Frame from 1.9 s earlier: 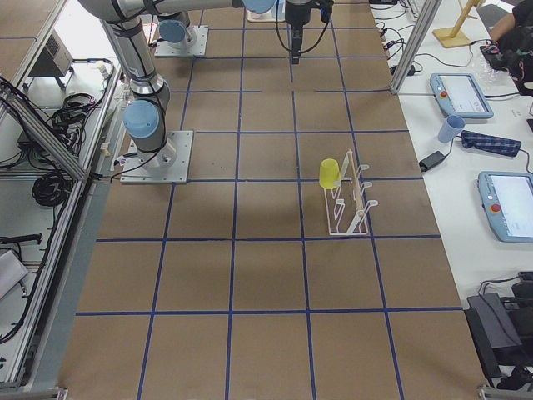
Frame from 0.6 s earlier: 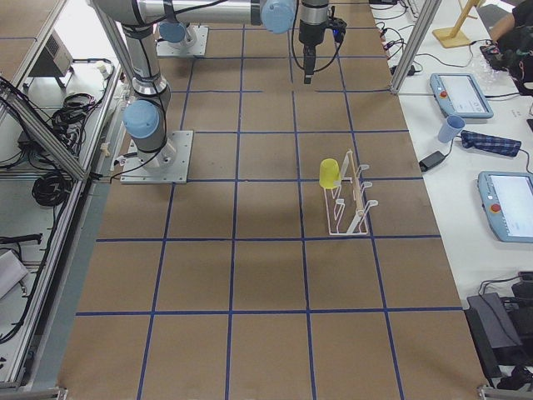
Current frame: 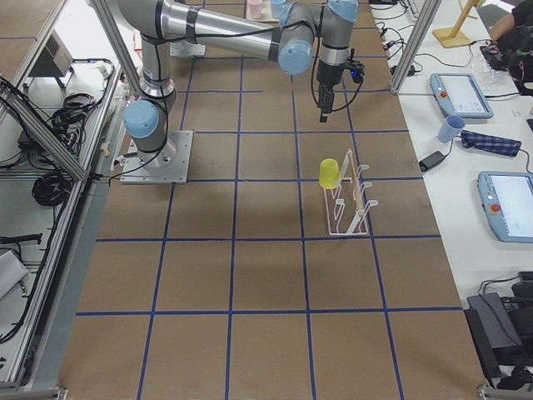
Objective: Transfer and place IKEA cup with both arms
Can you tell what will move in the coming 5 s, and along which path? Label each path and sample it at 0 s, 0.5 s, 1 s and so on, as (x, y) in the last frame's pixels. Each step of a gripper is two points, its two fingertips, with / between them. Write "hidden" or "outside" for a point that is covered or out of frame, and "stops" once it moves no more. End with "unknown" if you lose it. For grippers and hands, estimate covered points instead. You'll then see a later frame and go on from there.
yellow plastic cup: (330, 173) (330, 173) (330, 173) (330, 173) (330, 173) (330, 173) (331, 170) (331, 161) (324, 136) (317, 110) (312, 93)
robot's right gripper: (321, 108)/(323, 121) (324, 133)/(328, 147) (321, 152)/(326, 167) (322, 159)/(327, 175) (324, 162)/(328, 177) (324, 164)/(329, 176) (326, 165)/(329, 175) (324, 151)/(328, 161) (315, 129)/(319, 141) (311, 100)/(316, 114) (305, 76)/(307, 93)

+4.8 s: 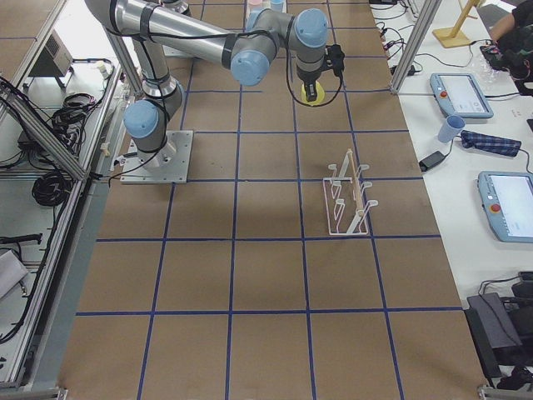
yellow plastic cup: (312, 93) hidden hidden hidden (297, 16) hidden hidden hidden hidden hidden hidden
robot's left gripper: outside outside outside outside outside (294, 7)/outside (292, 17)/outside (288, 19)/outside (290, 18)/outside (292, 15)/outside (293, 9)/outside
robot's right gripper: (307, 84)/(310, 100) (302, 62)/(302, 80) (301, 42)/(296, 61) (299, 26)/(290, 43) (294, 8)/(283, 24) (289, 3)/(279, 19) outside/(280, 16) (292, 7)/(282, 23) stops

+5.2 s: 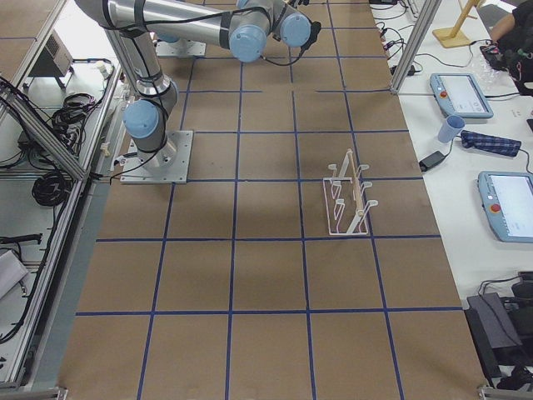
robot's left gripper: (293, 7)/outside (294, 6)/outside (294, 0)/outside outside (291, 7)/(291, 6) (293, 13)/(293, 12) (302, 13)/(302, 13) outside outside outside outside
robot's right gripper: (290, 7)/(280, 23) (288, 3)/(279, 20) (288, 2)/(278, 20) outside/(276, 23) outside/(276, 23) (284, 13)/(272, 37) (278, 50)/(268, 72) (284, 72)/(276, 90) (294, 69)/(287, 85) (303, 63)/(301, 80) (304, 56)/(304, 73)

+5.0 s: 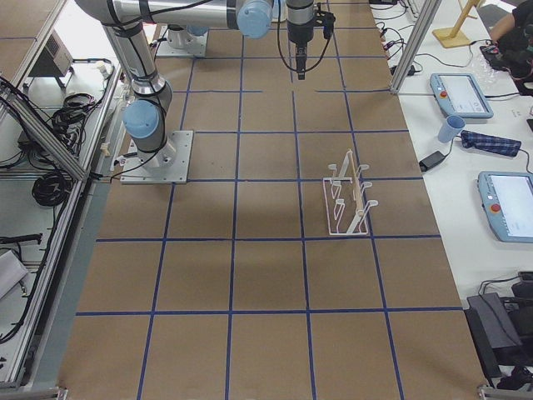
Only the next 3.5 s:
robot's right gripper: (304, 57)/(304, 74) (302, 48)/(302, 65) (298, 49)/(298, 66) stops

